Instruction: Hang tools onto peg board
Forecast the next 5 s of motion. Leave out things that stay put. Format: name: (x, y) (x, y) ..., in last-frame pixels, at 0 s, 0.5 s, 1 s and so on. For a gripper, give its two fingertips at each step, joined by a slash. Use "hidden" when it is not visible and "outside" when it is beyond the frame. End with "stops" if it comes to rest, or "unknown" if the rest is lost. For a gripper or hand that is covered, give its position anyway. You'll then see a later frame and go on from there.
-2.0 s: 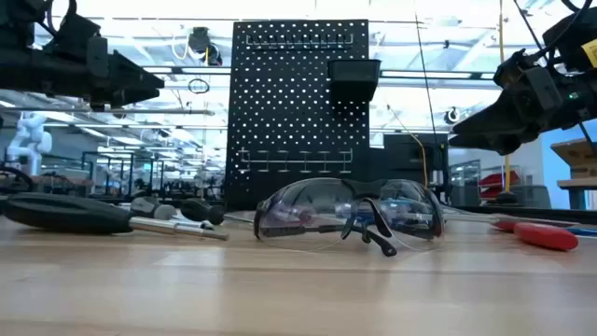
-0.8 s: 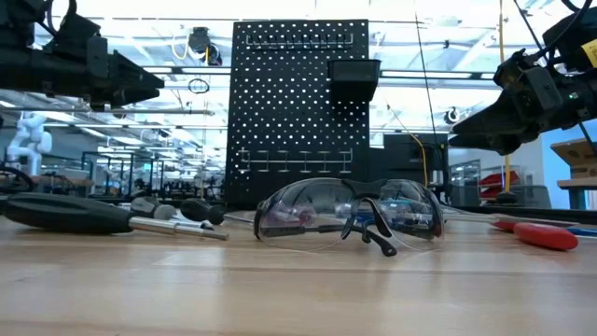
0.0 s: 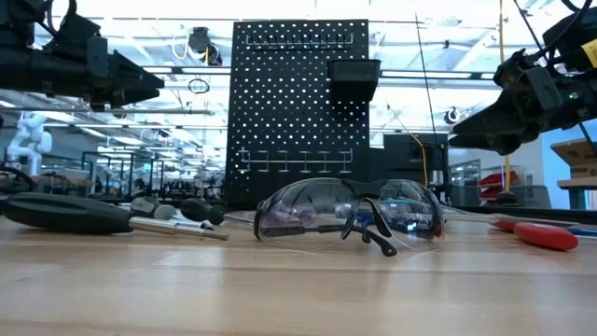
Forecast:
robot's left gripper: (160, 94)/(165, 86) (160, 94)/(165, 86) (160, 94)/(165, 86) (160, 94)/(165, 86) (160, 94)/(165, 86) (160, 94)/(165, 86) (160, 93)/(165, 86) (163, 69)/(163, 53) (189, 38)/(189, 23) (207, 58)/(205, 44) (207, 72)/(206, 61)
robot's right gripper: (453, 133)/(450, 144) (453, 133)/(450, 144) (453, 133)/(450, 144) (453, 133)/(450, 144) (453, 133)/(450, 144) (453, 131)/(449, 143) (441, 86)/(446, 108) (442, 50)/(441, 75) (415, 33)/(418, 50) (426, 107)/(440, 125) (424, 155)/(448, 167)

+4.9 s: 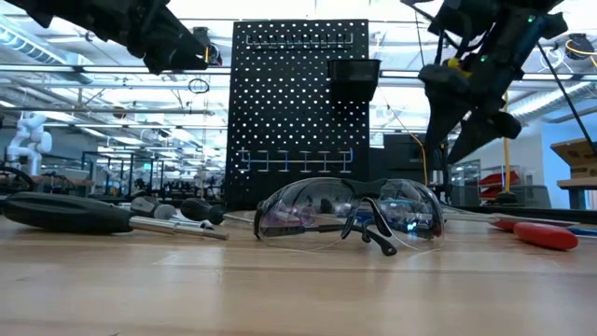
blue-handled screwdriver: (424, 212) (424, 212) (424, 212) (424, 212) (417, 199) (380, 135) (340, 44) (340, 3) (341, 7) (347, 12) (349, 16)
robot's left gripper: (208, 67)/(206, 55) (209, 84)/(207, 76) (210, 87)/(208, 79) (209, 87)/(208, 79) (209, 88)/(207, 80) (210, 86)/(208, 78) (210, 86)/(208, 78) (214, 78)/(214, 69) (217, 73)/(217, 64) stops
robot's right gripper: (426, 153)/(448, 165) (420, 155)/(445, 171) (396, 182)/(419, 188) (408, 224)/(426, 223) (399, 212)/(412, 211) (346, 129)/(357, 132) outside outside outside outside outside/(356, 4)

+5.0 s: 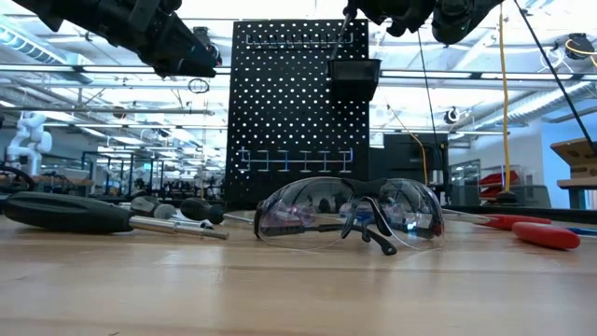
blue-handled screwdriver: (349, 16) (346, 21) (344, 28) (344, 30) (344, 34) stops
robot's left gripper: (216, 73)/(217, 64) (216, 73)/(217, 64) (216, 74)/(217, 66) (216, 75)/(216, 66) (216, 75)/(216, 66) (216, 73)/(218, 55) (216, 74)/(217, 56) (216, 74)/(217, 56) (216, 74)/(217, 56) (201, 92)/(199, 73) (174, 83)/(170, 63)
robot's right gripper: outside/(356, 4) (341, 10)/(350, 16) (338, 22)/(353, 29) (339, 25)/(360, 27) (352, 42)/(374, 36) (314, 13)/(336, 16) (303, 41)/(319, 62) (309, 76)/(324, 97) (353, 132)/(366, 146) (392, 158)/(404, 167) (375, 151)/(388, 161)

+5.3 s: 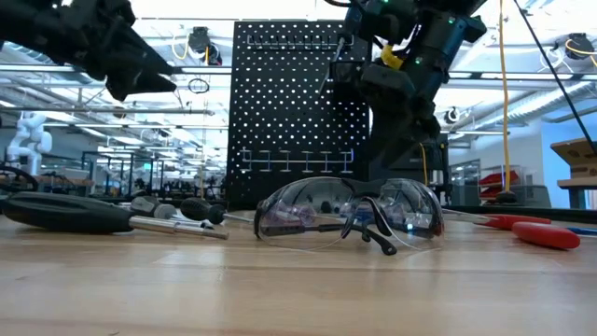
black-handled screwdriver: (214, 213) (214, 213) (214, 213) (214, 213) (215, 212) (229, 210) (207, 97) (244, 78) (255, 72) (244, 69) (242, 74)
robot's left gripper: (178, 86)/(176, 72) (169, 53)/(167, 40) (168, 72)/(161, 57) (167, 78)/(159, 64) (167, 79)/(159, 64) (167, 79)/(159, 64) (167, 82)/(158, 68) (171, 58)/(160, 37) (186, 60)/(178, 38) (220, 46)/(209, 19) (250, 60)/(241, 34)
robot's right gripper: (370, 160)/(383, 168) (371, 168)/(386, 175) (279, 135)/(296, 153) (223, 173)/(248, 181) (206, 210)/(232, 213) (237, 226)/(244, 225) (197, 94)/(204, 98) (255, 71)/(261, 73) (245, 79)/(251, 82) (231, 57)/(235, 62) (233, 77)/(237, 82)

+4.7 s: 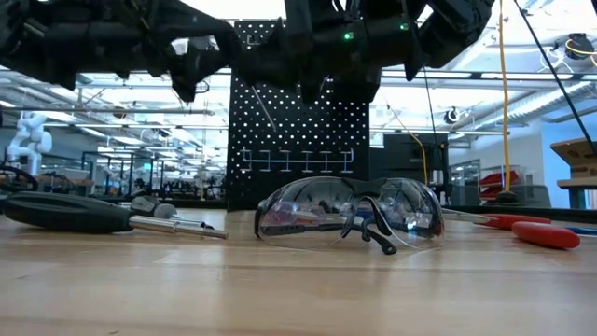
black-handled screwdriver: (243, 68) (242, 78) (242, 89) (242, 97) (243, 99) (267, 100) (323, 99) (380, 98) (389, 101) (373, 107) (368, 111)
robot's left gripper: (240, 56)/(231, 29) (253, 58)/(246, 36) (252, 60)/(248, 48) (251, 79)/(249, 68) (252, 80)/(249, 68) (253, 85)/(250, 70) (219, 78)/(215, 54) (211, 75)/(208, 50) (211, 76)/(209, 52) (211, 77)/(209, 53) (211, 79)/(209, 56)
robot's right gripper: (232, 68)/(236, 73) (233, 80)/(237, 85) (232, 78)/(239, 87) (222, 81)/(233, 100) (227, 87)/(236, 98) (234, 94)/(237, 96) (300, 89)/(303, 93) (381, 102)/(384, 106) (391, 111)/(394, 116) (366, 113)/(369, 117) (363, 114)/(366, 117)

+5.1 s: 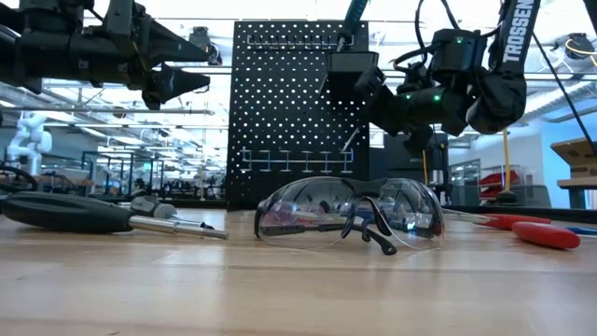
black-handled screwdriver: (368, 111) (367, 114) (357, 124) (352, 126) (350, 128) (351, 131) (350, 141) (349, 147) stops
robot's right gripper: (364, 114)/(367, 118) (362, 114)/(366, 117) (352, 125)/(356, 128) (344, 127)/(348, 129) (344, 126)/(348, 127) (346, 124)/(351, 125) (344, 137)/(350, 138) (337, 140)/(357, 141) (335, 140)/(356, 137) (314, 133)/(334, 143) (229, 116)/(245, 131)

